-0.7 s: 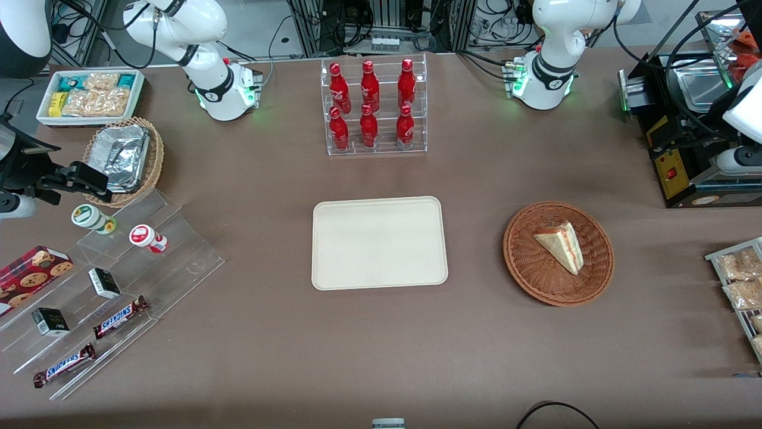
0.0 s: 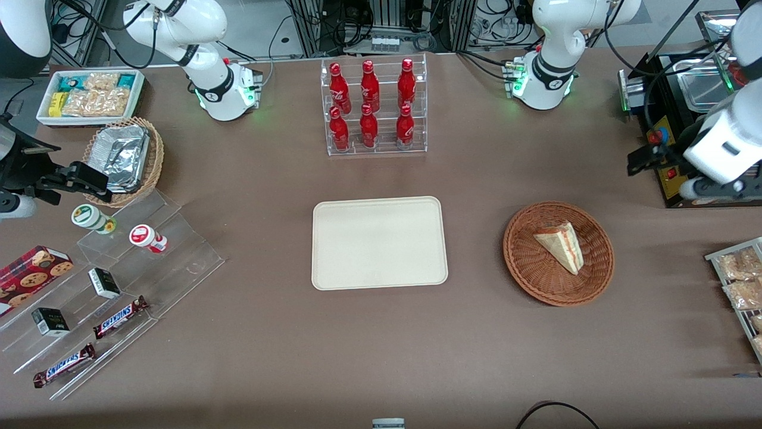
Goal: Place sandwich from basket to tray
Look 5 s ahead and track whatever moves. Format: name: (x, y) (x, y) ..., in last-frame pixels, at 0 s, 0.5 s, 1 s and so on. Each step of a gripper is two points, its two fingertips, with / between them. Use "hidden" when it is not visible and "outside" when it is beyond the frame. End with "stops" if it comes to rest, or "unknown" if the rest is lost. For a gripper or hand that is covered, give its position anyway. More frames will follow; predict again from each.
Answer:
triangular sandwich: (561, 245) (561, 245) (561, 245) (561, 245) (561, 245) (561, 245) (561, 245) (561, 245) (541, 245) (521, 245) (458, 251)
gripper: (630, 172)/(677, 171) (602, 203)/(643, 203) (583, 220)/(619, 216) (564, 237)/(594, 223) (553, 245)/(579, 228) (557, 243)/(582, 225) (557, 244)/(581, 226) (557, 245)/(573, 230) (563, 241)/(571, 234) (522, 236)/(527, 233) (457, 238)/(463, 236)

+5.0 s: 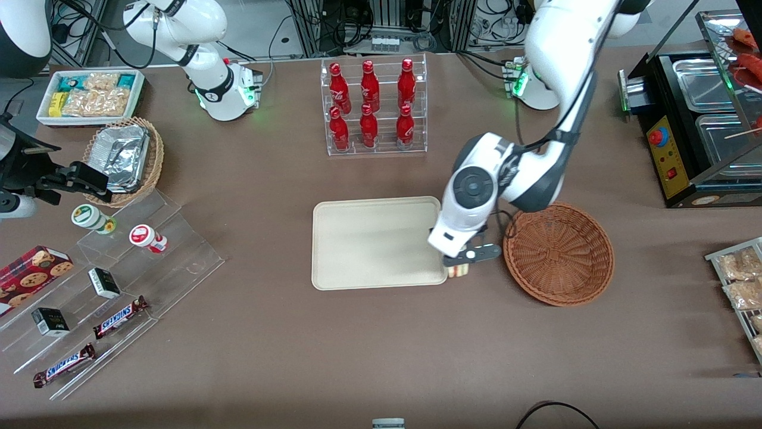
triangular sandwich: (452, 251) (409, 250) (386, 248) (383, 247) stops
gripper: (453, 238)/(460, 237) (413, 238)/(419, 237) (388, 238)/(394, 237) (378, 237)/(385, 235) (368, 240)/(394, 234) (360, 236)/(393, 229) (384, 233)/(421, 228) (450, 234)/(491, 231) (521, 225)/(563, 226) (599, 199)/(644, 204) (638, 176)/(686, 181)

